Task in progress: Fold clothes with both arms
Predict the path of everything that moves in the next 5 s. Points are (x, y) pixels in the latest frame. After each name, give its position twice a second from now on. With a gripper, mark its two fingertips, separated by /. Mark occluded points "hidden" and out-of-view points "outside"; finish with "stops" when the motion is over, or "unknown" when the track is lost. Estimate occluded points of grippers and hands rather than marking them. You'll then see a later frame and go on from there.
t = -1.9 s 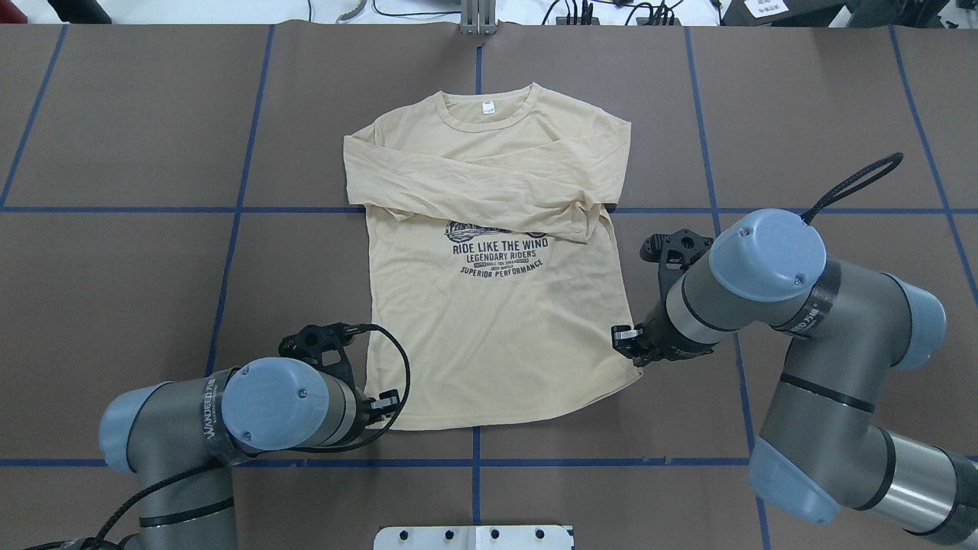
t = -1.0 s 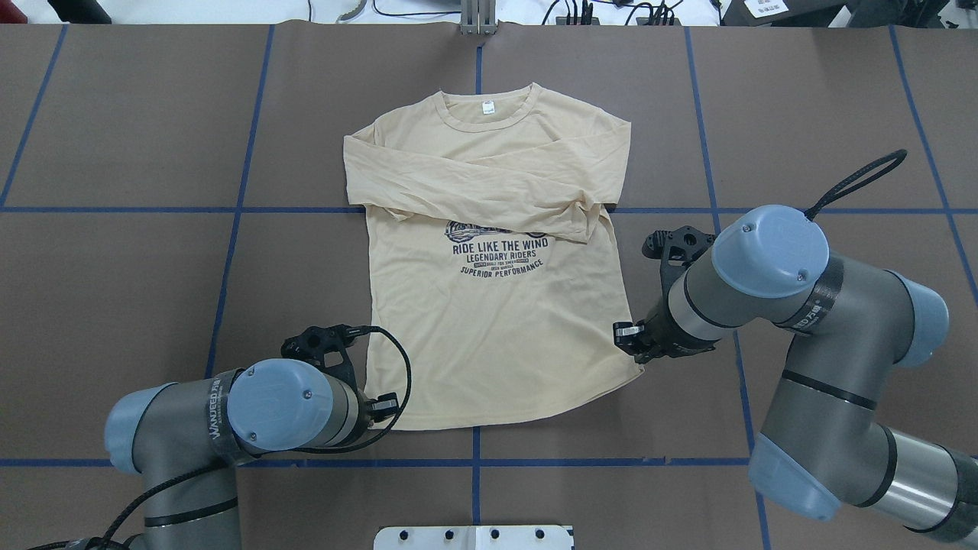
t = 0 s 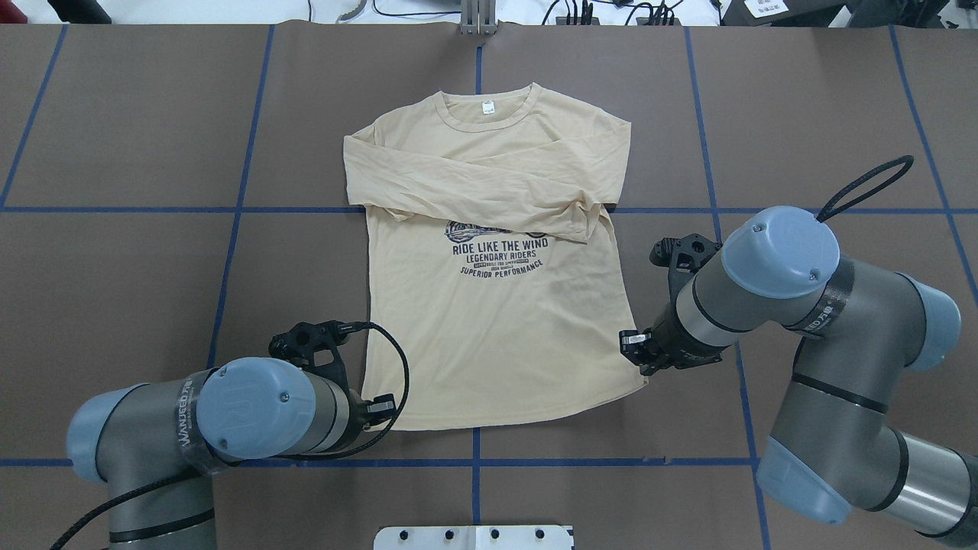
cream long-sleeve shirt: (492, 260) (500, 291) (506, 320) (507, 313) (505, 272) (504, 255) (504, 248) (504, 243) stops
robot's left gripper: (364, 420)/(366, 420) (377, 459)/(379, 459) (384, 501)/(385, 501) (380, 472)/(381, 472) (356, 365)/(357, 365) (334, 297)/(335, 297) (354, 248)/(355, 248) (338, 208)/(339, 207) (355, 195)/(356, 195) (385, 184)/(386, 184) (379, 182)/(380, 181)
robot's right gripper: (644, 369)/(645, 369) (664, 444)/(664, 444) (666, 486)/(666, 486) (678, 407)/(679, 407) (697, 344)/(697, 344) (698, 272)/(698, 272) (685, 231)/(685, 231) (680, 199)/(681, 199) (671, 181)/(671, 181) (641, 176)/(641, 176) (643, 176)/(644, 176)

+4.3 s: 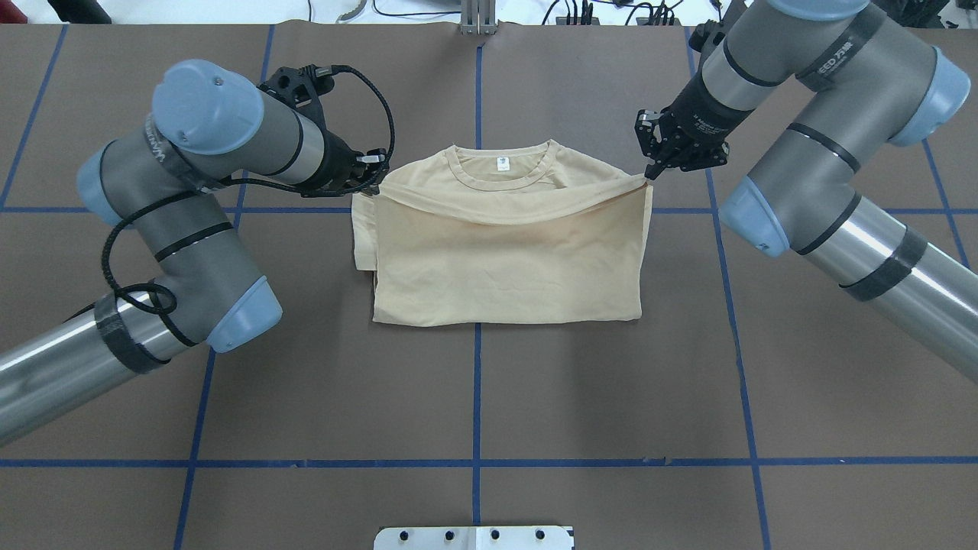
robot's left gripper: (370, 189)/(372, 189) (384, 186)/(385, 185) (370, 171)/(371, 170) (365, 163)/(366, 163) (367, 163)/(368, 162) (369, 163)/(370, 163) (371, 169)/(372, 168) (370, 172)/(379, 169) (346, 172)/(388, 156) (338, 169)/(389, 150) (338, 164)/(389, 144)
robot's right gripper: (652, 175)/(652, 175) (641, 177)/(641, 177) (651, 169)/(652, 169) (659, 163)/(659, 163) (648, 157)/(649, 157) (641, 154)/(641, 154) (638, 158)/(638, 158) (637, 164)/(637, 164) (623, 157)/(654, 167) (614, 177)/(666, 197) (604, 238)/(655, 261)

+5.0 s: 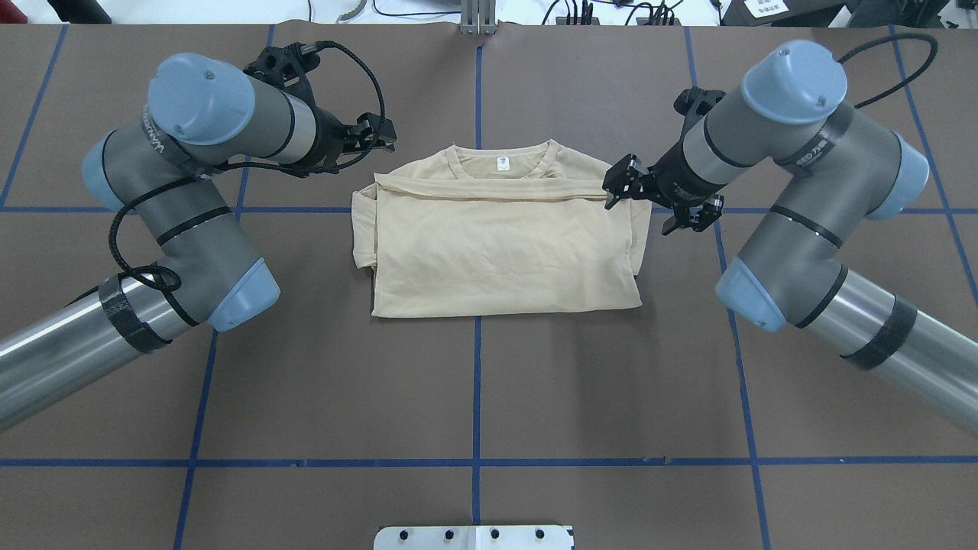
cream long-sleeve shirt: (504, 235) (504, 235) (504, 235) (504, 235) (504, 235) (504, 235) (521, 245) (545, 276) (571, 335) (594, 382) (602, 396)
robot's right gripper: (605, 233)/(656, 257) (601, 270)/(653, 291) (603, 295)/(654, 313) (609, 304)/(644, 317) (616, 309)/(638, 317) (632, 304)/(633, 304) (651, 309)/(652, 309) (666, 374)/(667, 375) (659, 478)/(660, 479) (689, 547)/(690, 547) (689, 544)/outside

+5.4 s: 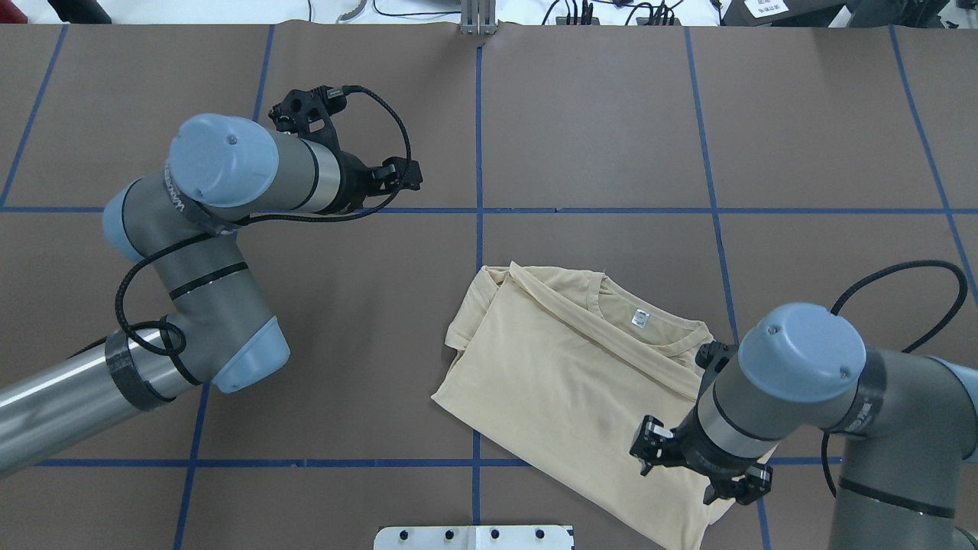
robot's left gripper: (362, 197)/(414, 180) (390, 285)/(442, 265) (402, 376)/(456, 353) (409, 391)/(456, 373) (426, 387)/(461, 374) (429, 387)/(463, 374) (425, 388)/(459, 375) (427, 392)/(461, 379) (430, 398)/(465, 385) (434, 398)/(463, 388) (450, 393)/(453, 391)
robot's right gripper: (651, 479)/(703, 502) (642, 370)/(709, 394) (668, 313)/(734, 329) (658, 294)/(723, 309) (657, 292)/(722, 307) (658, 291)/(722, 306) stops

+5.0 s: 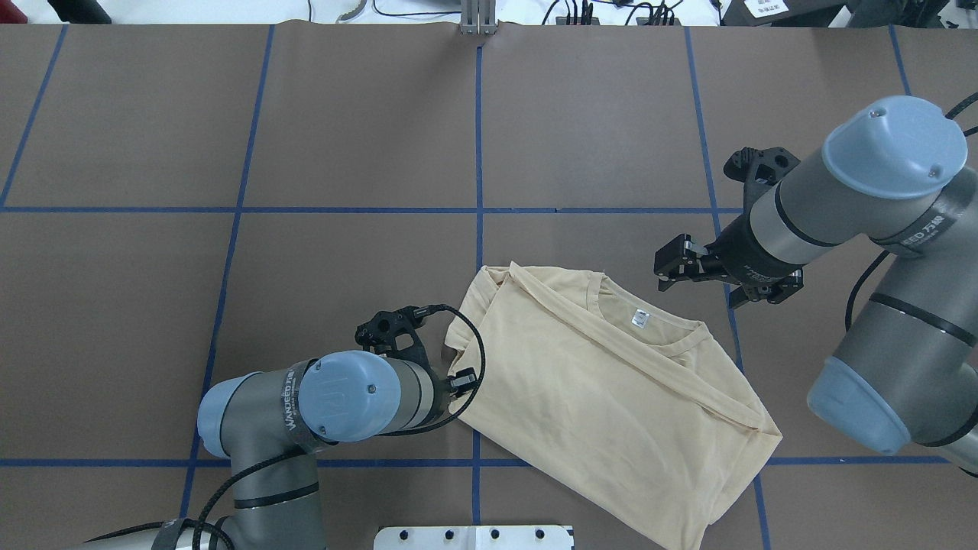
cream long-sleeve shirt: (604, 397) (602, 394) (591, 378) (569, 355) (541, 326) (526, 306) (518, 291) stops
robot's left gripper: (449, 393)/(453, 391) (450, 375)/(452, 374) (444, 314)/(446, 313) (430, 255)/(432, 255) (428, 202)/(430, 202) (439, 175)/(440, 175) (435, 155)/(437, 155) (431, 154)/(444, 149) (401, 159)/(451, 142) (328, 185)/(378, 170) (279, 203)/(331, 188)
robot's right gripper: (663, 286)/(727, 302) (669, 279)/(733, 296) (673, 274)/(737, 291) (675, 273)/(739, 290) (676, 271)/(741, 289) (677, 272)/(741, 289) (676, 272)/(741, 289) (671, 269)/(735, 287) (631, 271)/(694, 284) (592, 286)/(654, 293) (562, 321)/(623, 323)

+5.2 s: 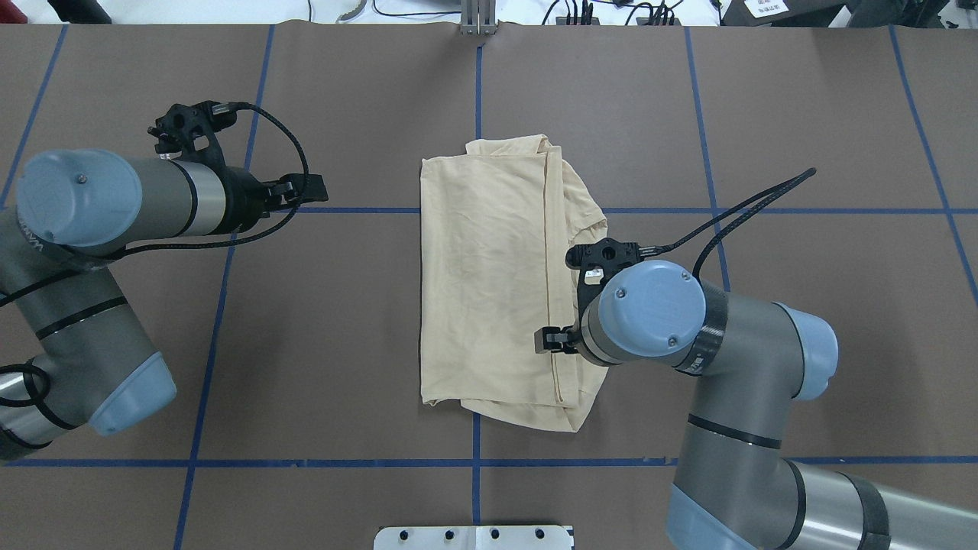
robot's left gripper: (270, 207)/(324, 193) (271, 209)/(325, 194) (275, 210)/(328, 194) (276, 211)/(330, 196) (277, 212)/(330, 196) (281, 211)/(334, 195) (289, 209)/(342, 192) (292, 211)/(345, 194) (299, 216)/(352, 199) stops
robot's right gripper: (556, 344)/(617, 342) (546, 364)/(605, 358) (553, 374)/(610, 367) (554, 376)/(612, 369) (551, 386)/(609, 377) (553, 395)/(610, 385) (561, 396)/(618, 386) (577, 383)/(634, 373) (603, 377)/(661, 364) (574, 363)/(631, 346) (554, 362)/(605, 342)

